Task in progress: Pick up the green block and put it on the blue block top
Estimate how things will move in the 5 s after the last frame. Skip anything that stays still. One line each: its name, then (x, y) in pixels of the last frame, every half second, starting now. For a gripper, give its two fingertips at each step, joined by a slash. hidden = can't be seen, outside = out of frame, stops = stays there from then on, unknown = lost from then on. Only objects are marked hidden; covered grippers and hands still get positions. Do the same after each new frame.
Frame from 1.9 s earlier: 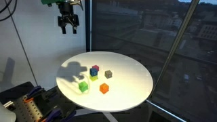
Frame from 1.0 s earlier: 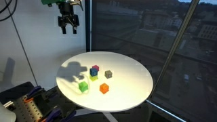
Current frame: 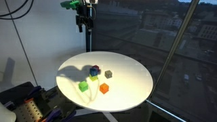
gripper: (89, 35)/(81, 33) (93, 39)/(87, 36) (96, 45)/(89, 41) (96, 49)/(90, 46) (95, 51)/(89, 48) (91, 53)/(85, 49) (85, 56)/(79, 52) (81, 59)/(75, 54) (80, 64)/(75, 58) (81, 69)/(75, 63) (80, 69)/(75, 64)

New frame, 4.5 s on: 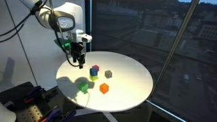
gripper: (81, 69)/(75, 63) (80, 69)/(75, 64) (81, 71)/(75, 65) (83, 74)/(77, 69) (83, 78)/(77, 72) (83, 81)/(77, 75) (83, 84)/(78, 77) (83, 86)/(78, 79) (85, 86)/(80, 80) (86, 88)/(81, 82) (86, 88)/(81, 82)

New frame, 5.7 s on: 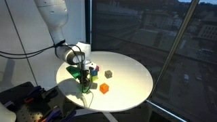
green block: (84, 88) (84, 87) (84, 86) (85, 80) (85, 76) (86, 73) (86, 71) (86, 71) (86, 71) (87, 70) (89, 67)
gripper: (85, 90)/(81, 86) (85, 90)/(81, 86) (84, 88)/(81, 84) (85, 82)/(82, 79) (86, 75)/(83, 72) (87, 72)/(83, 69) (87, 72)/(83, 69) (87, 72)/(83, 69) (87, 72)/(83, 69) (87, 72)/(83, 69) (89, 69)/(86, 66)

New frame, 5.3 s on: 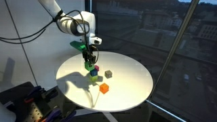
green block: (90, 66) (92, 64) (94, 62) (95, 61) (95, 62) (95, 63) (94, 65) (94, 67) stops
gripper: (90, 67)/(87, 65) (91, 65)/(87, 62) (94, 63)/(90, 60) (97, 62)/(93, 59) (97, 63)/(93, 60) (96, 65)/(93, 62) (95, 67)/(92, 64) (95, 67)/(91, 65) (95, 68)/(91, 65) (96, 67)/(90, 64) (97, 66)/(91, 62)

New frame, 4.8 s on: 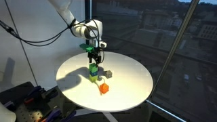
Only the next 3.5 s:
gripper: (97, 67)/(91, 63) (98, 63)/(92, 60) (97, 59)/(91, 55) (94, 56)/(88, 52) (89, 51)/(82, 48) (82, 48)/(75, 45) (78, 46)/(70, 43) (77, 45)/(69, 42)

